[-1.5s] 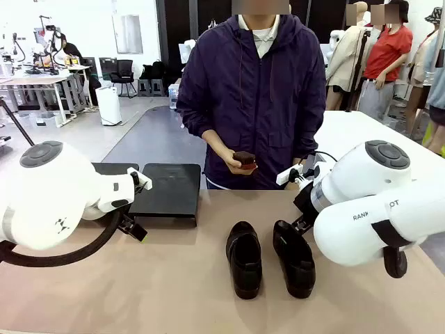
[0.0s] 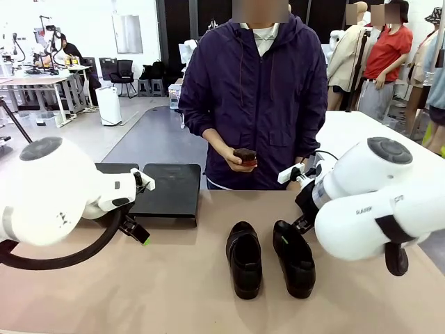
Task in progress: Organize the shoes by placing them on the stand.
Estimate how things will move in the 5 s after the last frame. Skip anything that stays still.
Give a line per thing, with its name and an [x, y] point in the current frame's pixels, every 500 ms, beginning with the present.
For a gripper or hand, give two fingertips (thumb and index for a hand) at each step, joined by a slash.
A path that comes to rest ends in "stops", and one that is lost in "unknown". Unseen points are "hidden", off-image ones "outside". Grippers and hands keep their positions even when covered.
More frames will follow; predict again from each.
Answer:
black leather shoe: [245, 260] [245, 260] [245, 260] [245, 260] [245, 260] [245, 260] [245, 260] [242, 225] [244, 162] [238, 143] [241, 141]
red-brown shoe brush: [245, 157] [245, 157] [245, 157] [243, 157] [239, 158] [229, 160] [223, 161] [219, 162] [218, 161] stops
hand on the left: [241, 161]/[252, 169] [241, 161]/[252, 169] [241, 160]/[252, 168] [239, 160]/[250, 168] [234, 162]/[246, 170] [222, 164]/[234, 173] [216, 165]/[227, 175] [212, 166]/[223, 175] [210, 164]/[222, 174] stops
hand on the right: [284, 195]/[287, 205] [284, 195]/[287, 204] [284, 194]/[287, 204] [275, 189]/[280, 196] [264, 177]/[262, 189] [248, 218]/[263, 250] [250, 261]/[264, 289] [251, 221]/[261, 250] [252, 152]/[257, 178] [248, 131]/[251, 157] [250, 129]/[254, 157]
robot's left gripper: [146, 240]/[124, 226] [104, 221]/[85, 214] outside outside stops
robot's right gripper: [309, 223]/[286, 239] [362, 193]/[336, 203] outside outside/[442, 179] outside/[440, 179] [442, 166]/[412, 167] outside outside outside/[432, 168] [426, 165]/[395, 165] [368, 179]/[342, 184]

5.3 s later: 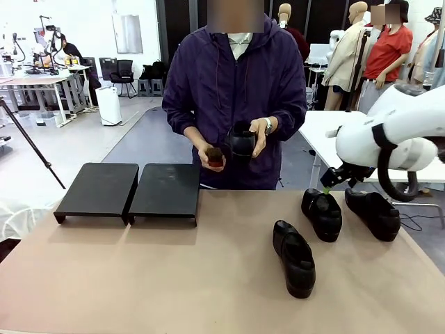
black leather shoe: [322, 215] [322, 215] [322, 215] [322, 215] [322, 216] [321, 217] [321, 216] [331, 206] [342, 196] [367, 184] [400, 191]
red-brown shoe brush: [215, 157] [229, 108] [241, 118] [241, 117] [241, 115] [238, 107] [223, 106] [223, 107] stops
hand on the left: [207, 161]/[220, 170] [227, 100]/[231, 106] [240, 110]/[252, 111] [240, 109]/[253, 109] [238, 106]/[251, 107] [231, 99]/[244, 102] [219, 101]/[227, 109] [219, 102]/[227, 111] [218, 103]/[226, 112] stops
hand on the right: [251, 129]/[254, 157] [251, 129]/[254, 155] [257, 125]/[259, 154] [258, 125]/[258, 153] [258, 122]/[257, 150] [259, 123]/[259, 152] [255, 121]/[254, 150] [255, 122]/[254, 151] [255, 123]/[254, 152] [254, 126]/[254, 155] [253, 131]/[254, 160]
robot's right gripper: [351, 186]/[326, 191] [346, 196]/[322, 199] [351, 203]/[327, 205] [344, 200]/[329, 201] [337, 211]/[334, 211] [336, 211]/[335, 211] [335, 209]/[335, 209] [335, 196]/[334, 196] [354, 187]/[354, 186] [401, 168]/[400, 167] [432, 173]/[432, 173]

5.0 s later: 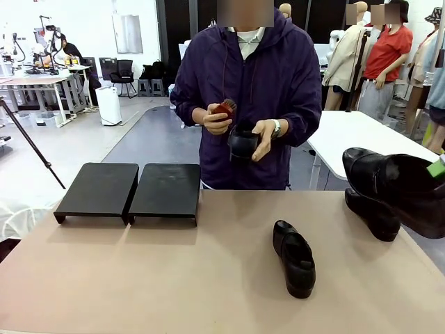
black leather shoe: [400, 191] [409, 196] [418, 201] [423, 202] [414, 200] [375, 194] [246, 207] [170, 240] [161, 266] [162, 280] [163, 283]
black leather shoe: [243, 142] [243, 194] [243, 245] [245, 260] stops
red-brown shoe brush: [224, 111] [222, 114] [220, 118] [221, 118] [224, 116] [228, 113] [227, 111] hidden hidden [233, 113] [240, 114]
hand on the left: [220, 105]/[227, 115] [217, 109]/[224, 120] [214, 113]/[220, 124] [215, 112]/[222, 124] [219, 110]/[227, 122] [224, 108]/[233, 118] [223, 107]/[233, 116] [223, 106]/[233, 115] [225, 107]/[235, 116] [230, 109]/[240, 118] [237, 108]/[247, 119]
hand on the right: [253, 131]/[254, 160] [254, 187]/[257, 216] [254, 243]/[261, 271] [253, 230]/[261, 255] [251, 191]/[258, 208] [260, 183]/[264, 189] outside outside outside outside outside
robot's right gripper: [432, 173]/[432, 173] [429, 177]/[429, 177] [439, 187]/[439, 187] outside outside [401, 172]/[400, 171] [254, 187]/[253, 186] [176, 224]/[175, 224] [167, 247]/[166, 247] [169, 276]/[169, 276] [171, 280]/[169, 280]

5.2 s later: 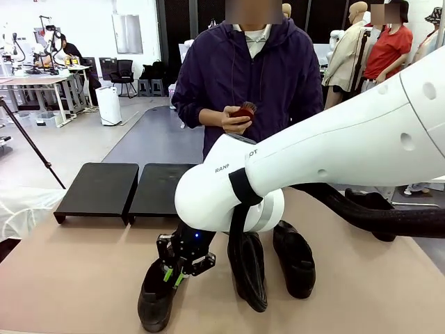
black leather shoe: [295, 259] [295, 259] [295, 259] [295, 259] [295, 257] [297, 249] [287, 207] [274, 158] [269, 145] [266, 141] [264, 137]
red-brown shoe brush: [243, 113] [244, 115] hidden [235, 119] [237, 120] [238, 120] [236, 117] [234, 115] [235, 112] [237, 110] [239, 107]
hand on the left: [240, 108]/[250, 118] [241, 110]/[250, 120] [231, 112]/[239, 124] [229, 114]/[236, 126] [231, 115]/[238, 127] [233, 114]/[240, 126] [231, 112]/[239, 123] [229, 110]/[238, 120] [230, 107]/[240, 115] [232, 104]/[242, 110] [234, 101]/[245, 105]
hand on the right: outside outside [305, 210]/[308, 231] [309, 257]/[320, 282] [309, 260]/[318, 289] [312, 251]/[321, 279] [301, 205]/[307, 232] [286, 149]/[290, 175] [281, 134]/[284, 160] [278, 129]/[281, 155] [275, 125]/[278, 150]
robot's left gripper: outside outside outside outside outside outside outside outside outside outside [2, 199]/outside
robot's right gripper: [174, 283]/[167, 280] [183, 285]/[158, 274] [187, 256]/[146, 239] [350, 227]/[311, 215] outside/[437, 185] outside outside stops

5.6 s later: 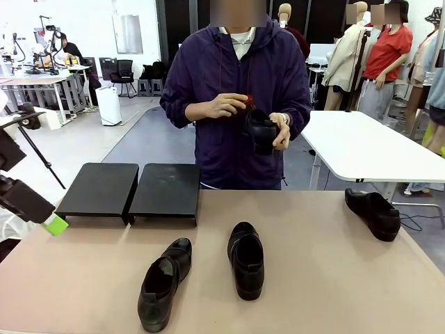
black leather shoe: [163, 285] [163, 285] [163, 285] [163, 285] [163, 285] [165, 285] [167, 285] [168, 279] [142, 246] [88, 204] [68, 189]
black leather shoe: [261, 131] [268, 129] [273, 129] [271, 127] [273, 127] [272, 126] stops
red-brown shoe brush: [242, 104] [254, 109] [259, 108] [260, 105] stops
hand on the left: [236, 98]/[248, 98] [251, 100]/[264, 101] [256, 97]/[269, 99] [257, 95]/[270, 97] [256, 96]/[269, 99] [256, 95]/[269, 98] [255, 94]/[268, 95] [255, 94]/[268, 97] [254, 95]/[268, 98] [254, 95]/[267, 96] [254, 94]/[268, 95]
hand on the right: [271, 119]/[274, 145] [280, 116]/[282, 143] [285, 115]/[286, 141] [284, 115]/[282, 141] [286, 115]/[286, 140] [285, 114]/[285, 139] [284, 114]/[283, 139] stops
robot's left gripper: [20, 209]/outside [66, 232]/[41, 217] [138, 253]/[99, 243] [183, 267]/[147, 259] [197, 283]/[165, 275] [202, 303]/[172, 294] [192, 297]/[177, 293] [183, 290]/[181, 290] [170, 262]/[168, 261] [77, 199]/[75, 198] [79, 204]/[77, 204]

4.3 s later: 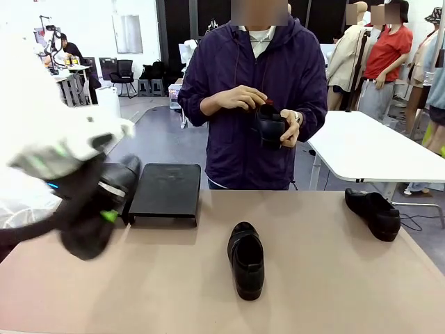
black leather shoe: [100, 208] [69, 198] [81, 168] [128, 147] [143, 158] [150, 174] [154, 184] stops
black leather shoe: [268, 127] [269, 125] [270, 125] [270, 125] [272, 125] [273, 126] [274, 126] [276, 125] [278, 125] stops
red-brown shoe brush: [257, 105] [258, 104] [259, 104] [258, 104] [259, 104] [260, 104] [262, 104] [263, 104] [264, 103] [268, 103] [264, 102]
hand on the left: [253, 95]/[266, 97] [254, 94]/[267, 95] [254, 93]/[268, 95] [254, 94]/[268, 97] [255, 94]/[268, 97] [256, 94]/[269, 96] [258, 94]/[271, 96] stops
hand on the right: [282, 114]/[281, 139] [282, 113]/[280, 138] [283, 112]/[282, 137] [284, 112]/[282, 137] [285, 112]/[284, 138] [286, 113]/[285, 138] [287, 113]/[286, 139] [289, 113]/[288, 139] [292, 112]/[291, 138] [294, 111]/[293, 136] [293, 109]/[292, 133]
robot's left gripper: [120, 221]/[118, 221] [71, 201]/[69, 200] [90, 182]/[88, 182] [144, 148]/[142, 148] [152, 164]/[151, 164] [163, 177]/[162, 177] [160, 183]/[159, 183] [161, 184]/[158, 183] [167, 183]/[151, 179] [166, 184]/[139, 177] [117, 181]/[97, 183]

